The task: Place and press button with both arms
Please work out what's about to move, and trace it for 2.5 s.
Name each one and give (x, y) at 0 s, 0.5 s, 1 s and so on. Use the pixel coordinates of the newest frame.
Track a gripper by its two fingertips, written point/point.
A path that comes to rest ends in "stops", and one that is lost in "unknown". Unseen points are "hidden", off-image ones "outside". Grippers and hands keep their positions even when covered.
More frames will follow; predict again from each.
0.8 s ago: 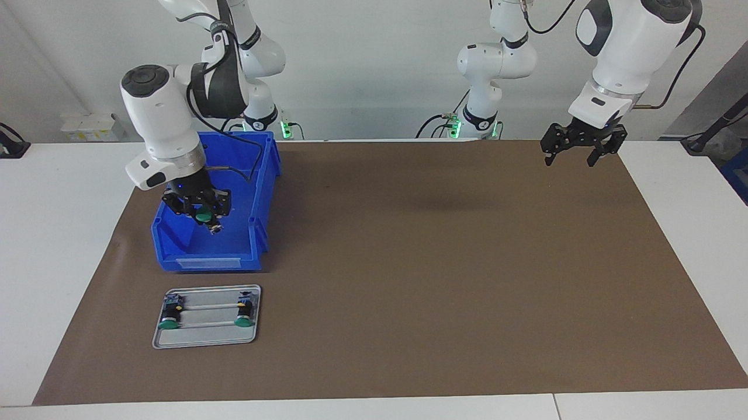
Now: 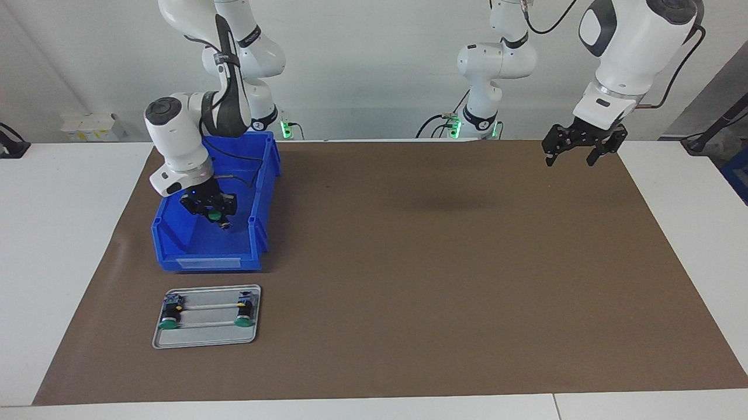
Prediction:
robot's right gripper: (216, 221)/(227, 221) (206, 219)/(231, 220) (170, 195)/(208, 197) (146, 145)/(187, 150) (141, 150)/(184, 156) (147, 147)/(190, 152)

